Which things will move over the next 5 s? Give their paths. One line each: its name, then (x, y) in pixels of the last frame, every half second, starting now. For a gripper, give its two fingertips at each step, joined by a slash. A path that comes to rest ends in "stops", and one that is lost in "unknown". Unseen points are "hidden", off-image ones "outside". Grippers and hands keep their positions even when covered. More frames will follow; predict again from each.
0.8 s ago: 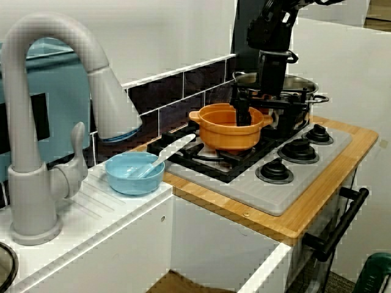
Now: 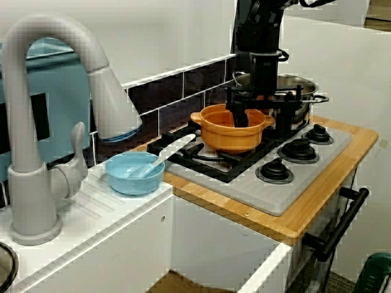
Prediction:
black robot gripper: (242, 131)/(283, 134) (239, 126)/(280, 126) (236, 121)/(276, 119) (233, 117)/(274, 114) (229, 115)/(272, 112) (222, 114)/(267, 113) (203, 122)/(246, 125) (184, 130)/(225, 137) (172, 134)/(213, 142) (168, 138)/(208, 145) (164, 142)/(203, 148)

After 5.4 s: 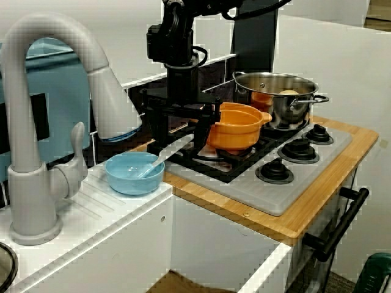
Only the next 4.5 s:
light blue bowl: (134, 173) (134, 173) (134, 173) (134, 173) (134, 173) (149, 177) (164, 181) (168, 208) (165, 250) (162, 284)
blue toy knife with white handle: (162, 157) (161, 157) (159, 157) (158, 156) (156, 156) (160, 158) (163, 159) (167, 147) (171, 127) (175, 110)
black robot gripper: (160, 145)/(199, 151) (157, 147)/(194, 153) (155, 149)/(192, 155) (154, 151)/(190, 157) (152, 153)/(188, 158) (154, 153)/(183, 158) (156, 154)/(177, 158) (160, 140)/(179, 143) (167, 115)/(185, 118) (172, 96)/(190, 98)

